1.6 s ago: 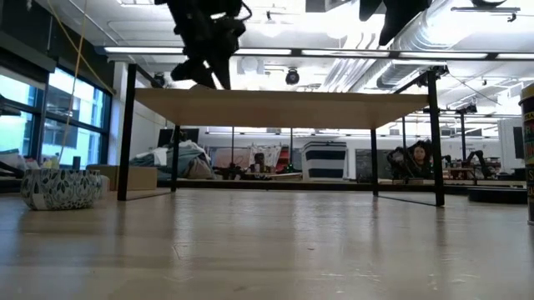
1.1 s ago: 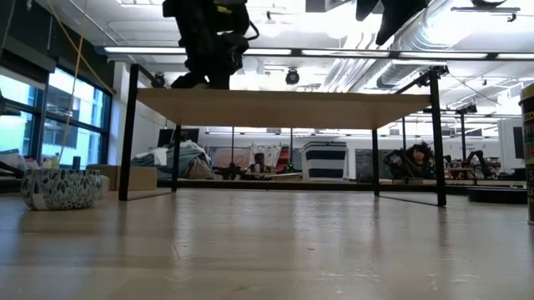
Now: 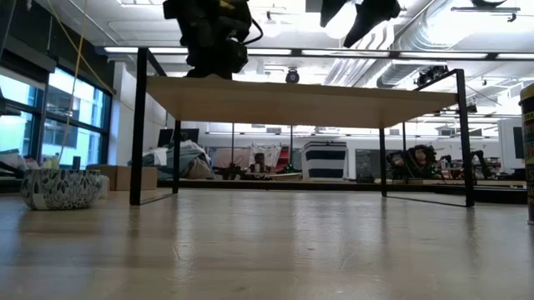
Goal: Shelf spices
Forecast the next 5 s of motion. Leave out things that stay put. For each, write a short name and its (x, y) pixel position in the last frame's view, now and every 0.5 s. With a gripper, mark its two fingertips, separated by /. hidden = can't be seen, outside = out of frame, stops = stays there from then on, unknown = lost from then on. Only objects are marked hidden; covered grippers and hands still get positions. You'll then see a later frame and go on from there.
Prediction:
orange foil spice pouch: (220, 83) (221, 82) (223, 81) (223, 80) (221, 78) (222, 74) (224, 70) (226, 68) (226, 67) stops
robot's left gripper: (220, 110)/(229, 100) (221, 107)/(231, 96) (220, 105)/(229, 93) (222, 103)/(231, 90) (224, 101)/(233, 88) (225, 94)/(233, 78) (218, 101)/(226, 87) (211, 99)/(217, 84) (212, 100)/(218, 86) (221, 97)/(227, 82) (219, 90)/(227, 73)
robot's right gripper: (321, 29)/(345, 47) (295, 33)/(318, 54) (286, 69)/(291, 71) (282, 75)/(282, 75) (270, 92)/(270, 92) (267, 92)/(267, 92) (267, 57)/(267, 57) (264, 75)/(264, 75) (274, 62)/(274, 62) (267, 84)/(267, 84) (263, 84)/(263, 84)

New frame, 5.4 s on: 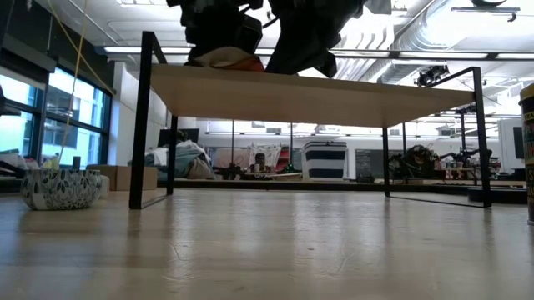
wooden shelf with black frame: (294, 103) (294, 103) (294, 103) (294, 103) (293, 119) (293, 130) stops
orange foil spice pouch: (229, 62) (232, 43) hidden hidden hidden (239, 2) (224, 88) (261, 137) (261, 169) (260, 201) (260, 201)
robot's left gripper: (226, 87)/(233, 71) (237, 46)/(237, 46) outside outside outside outside (218, 85)/(218, 85) (252, 132)/(253, 133) (271, 128)/(276, 126) (249, 23)/(258, 2) (202, 32)/(207, 28)
robot's right gripper: (262, 84)/(262, 84) (261, 58)/(261, 58) (308, 36)/(308, 36) (301, 77)/(301, 77) (270, 109)/(270, 109) (293, 34)/(293, 34) outside outside outside outside (391, 41)/(391, 41)

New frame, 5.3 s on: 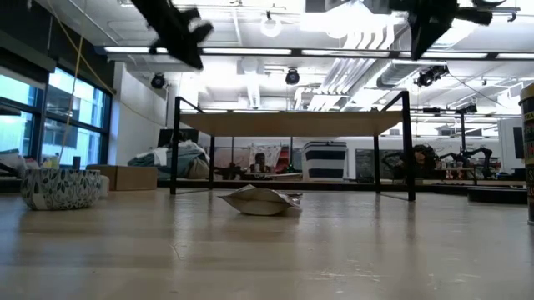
robot's left gripper: (203, 70)/(203, 70) (231, 98)/(231, 98) (240, 131)/(240, 131) (237, 137)/(237, 137) (244, 103)/(244, 103) outside outside (202, 9)/outside (194, 23)/(192, 5) (198, 27)/(198, 9) (203, 51)/(207, 32)
robot's right gripper: (414, 60)/(414, 60) (380, 93)/(380, 93) (378, 106)/(378, 106) (376, 106)/(376, 106) (380, 80)/(380, 80) (409, 8)/(409, 8) outside outside outside outside outside

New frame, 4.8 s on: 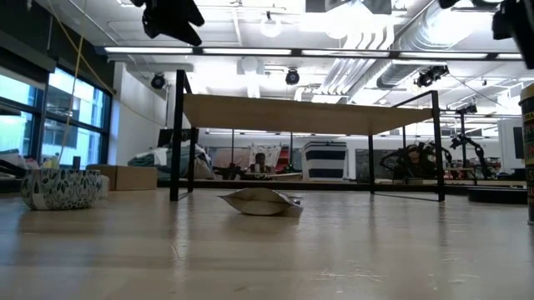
wooden shelf with black frame: (295, 122) (295, 122) (295, 122) (317, 123) (338, 124) stops
orange foil spice pouch: (260, 201) (260, 201) (260, 201) (261, 201) (263, 201) (263, 201) (290, 202) (325, 204) (358, 205) (384, 208) (398, 208)
robot's left gripper: (202, 44)/(203, 26) (202, 51)/(207, 31) (207, 74)/(209, 63) (243, 119)/(243, 119) (249, 95)/(249, 95) (255, 171)/(255, 171) (279, 197)/(279, 197) (431, 144)/(431, 144) (308, 167)/(308, 167) (337, 194)/(337, 194) (396, 146)/(396, 146)
robot's right gripper: outside/(531, 71) outside (463, 60)/(469, 77) outside outside outside outside outside outside outside outside

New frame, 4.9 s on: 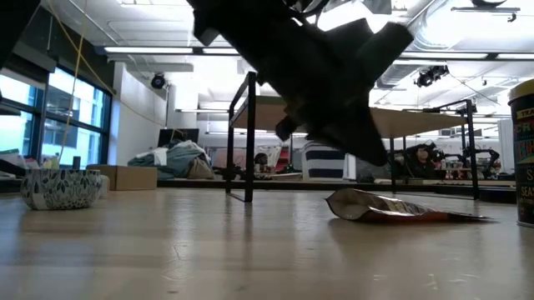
black seasoning can with yellow lid: (526, 153) (526, 153) (526, 153) (526, 153) (526, 153) (523, 154) (515, 154) stops
robot's left gripper: (384, 160)/(384, 160) (363, 67)/(363, 67) (293, 48)/(293, 48) (227, 4)/(227, 4) (163, 4)/(163, 4) (162, 18)/(162, 18) stops
robot's right gripper: outside outside outside outside (446, 36)/(446, 36) outside (462, 147)/(462, 147) (307, 69)/(307, 69) (348, 110)/(348, 110) (349, 177)/(349, 177) (388, 180)/(388, 180)

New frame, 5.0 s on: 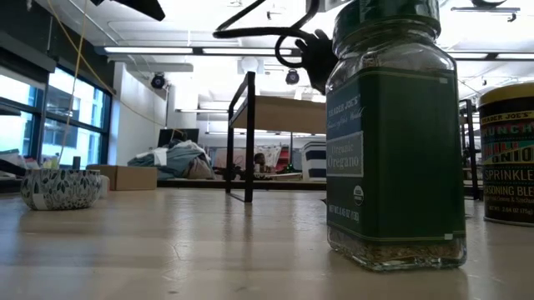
orange foil spice pouch: (394, 208) (394, 208) (394, 208) (377, 208) (364, 208) (364, 208) (362, 206) (361, 206) (361, 206) (357, 205) (356, 205)
robot's right gripper: (388, 180)/(388, 180) (403, 127)/(403, 127) outside (473, 94)/(473, 94) (469, 91)/(469, 91) (413, 158)/(413, 158) (420, 143)/(420, 143) (453, 133)/(453, 133) (405, 126)/(405, 126) (448, 129)/(448, 129) (532, 133)/(532, 133)

